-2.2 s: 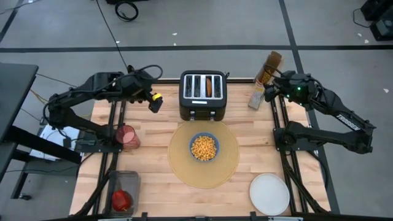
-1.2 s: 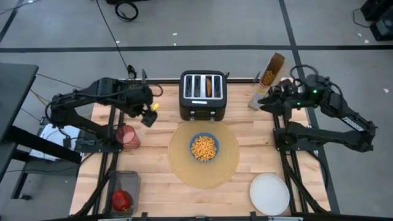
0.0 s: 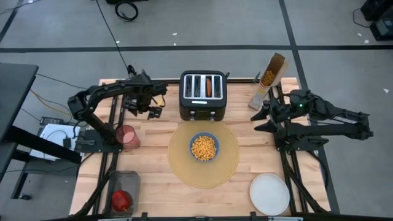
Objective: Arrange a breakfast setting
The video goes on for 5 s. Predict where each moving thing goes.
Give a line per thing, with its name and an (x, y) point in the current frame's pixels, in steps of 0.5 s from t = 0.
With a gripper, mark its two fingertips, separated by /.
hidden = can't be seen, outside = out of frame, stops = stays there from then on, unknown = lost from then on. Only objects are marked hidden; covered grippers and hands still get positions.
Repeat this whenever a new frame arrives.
red translucent cup: (128, 138) (128, 138) (128, 138) (128, 138) (128, 138) (129, 138) (145, 137) (171, 136) (196, 135) (203, 133) (202, 132)
robot's left gripper: (137, 117)/(148, 120) (148, 120)/(159, 125) (137, 129)/(148, 135) (128, 135)/(137, 140) (129, 142)/(133, 144) (133, 145)/(133, 145) (153, 145)/(153, 145) (182, 144)/(182, 144) (188, 143)/(188, 143) (195, 140)/(195, 140) (198, 142)/(198, 143)
robot's right gripper: (253, 128)/(250, 120) (246, 122)/(245, 113) (240, 121)/(241, 112) (234, 122)/(235, 114) (229, 123)/(230, 114) (223, 129)/(223, 118) (216, 139)/(214, 124) (218, 149)/(214, 131) (208, 146)/(206, 129) (200, 149)/(198, 132) (201, 149)/(198, 133)

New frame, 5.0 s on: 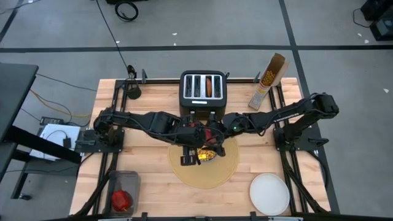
red translucent cup: (202, 132) (202, 132) (209, 129) (215, 126) (219, 125) (223, 124) (221, 124) (218, 125) (221, 126) (225, 128) (225, 128)
robot's left gripper: (198, 142)/(198, 143) (199, 142)/(199, 142) (197, 135)/(198, 146) (185, 110)/(189, 124) (192, 100)/(199, 111) (196, 99)/(205, 108) (194, 101)/(203, 110) (192, 104)/(201, 113) (192, 104)/(200, 113) (191, 104)/(200, 113) (188, 107)/(197, 116)
robot's right gripper: (201, 149)/(198, 133) (201, 148)/(198, 134) (202, 146)/(199, 131) (220, 141)/(217, 127) (226, 136)/(226, 122) (221, 132)/(221, 120) (217, 137)/(216, 125) (215, 137)/(213, 125) (216, 139)/(215, 126) (223, 140)/(221, 126) (227, 142)/(226, 128)

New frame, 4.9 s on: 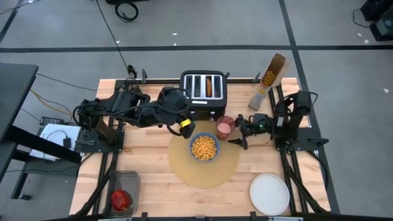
robot's left gripper: (189, 106)/(198, 115) (185, 106)/(194, 116) (185, 112)/(194, 122) (184, 115)/(192, 125) (169, 111)/(178, 119) (139, 121)/(147, 128) (128, 128)/(135, 135) (124, 130)/(129, 133) (125, 129)/(130, 132) stops
robot's right gripper: (227, 141)/(225, 128) (229, 141)/(229, 128) (232, 139)/(232, 127) (244, 124)/(248, 112) (253, 122)/(256, 111) (261, 129)/(259, 119) (252, 121)/(252, 111) (242, 122)/(242, 113) (240, 124)/(240, 115) stops

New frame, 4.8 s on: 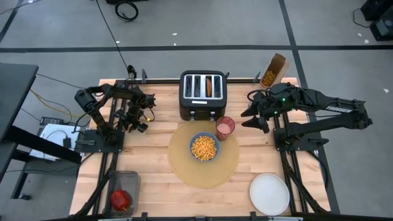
robot's left gripper: (127, 130)/(130, 131) (128, 130)/(130, 131) (128, 131)/(130, 132) (128, 130)/(130, 130) (138, 123)/(140, 124) (168, 131)/(170, 131) (208, 139)/(209, 141) (208, 141)/(210, 144) (210, 141)/(212, 147) (167, 171)/(172, 176) (124, 191)/(133, 203)
robot's right gripper: (240, 125)/(240, 116) (240, 125)/(240, 117) (240, 125)/(239, 117) (240, 125)/(239, 117) (240, 125)/(239, 117) (241, 127)/(239, 117) (242, 128)/(239, 119) (242, 128)/(239, 119) (242, 128)/(239, 119) (237, 117)/(236, 106) (234, 115)/(234, 104)

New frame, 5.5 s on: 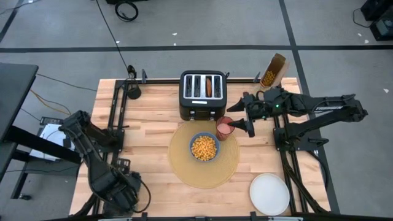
robot's left gripper: (121, 176)/(117, 194) (122, 183)/(115, 199) (119, 193)/(108, 208) (122, 192)/(111, 206) (124, 190)/(115, 204) (127, 187)/(124, 203) (126, 187)/(124, 203) (126, 189)/(123, 204) (126, 188)/(121, 206) (132, 184)/(128, 202) (131, 182)/(128, 198)
robot's right gripper: (226, 124)/(226, 111) (226, 129)/(226, 116) stops

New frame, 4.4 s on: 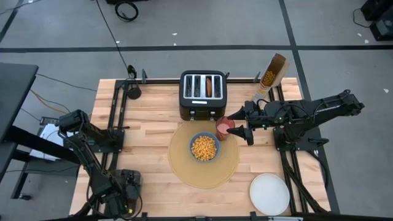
red apple: hidden hidden hidden (140, 170) (166, 137) (190, 127) (194, 108) (194, 106) (193, 110) (196, 111) (197, 110)
robot's left gripper: (132, 185)/(127, 203) (132, 181)/(129, 198) (127, 186)/(124, 202) (139, 161)/(145, 178) (164, 130)/(177, 139) (194, 122)/(203, 132) (201, 100)/(204, 115) (202, 98)/(203, 115) (203, 101)/(203, 121) (205, 101)/(208, 120) (206, 103)/(211, 121)
robot's right gripper: (225, 130)/(226, 118) (225, 130)/(227, 118) (225, 130)/(226, 117) (219, 129)/(219, 114) (198, 140)/(198, 125) (201, 139)/(202, 123) (216, 130)/(213, 111) (212, 132)/(206, 114) (213, 131)/(206, 114) (212, 129)/(208, 110) (209, 122)/(209, 104)

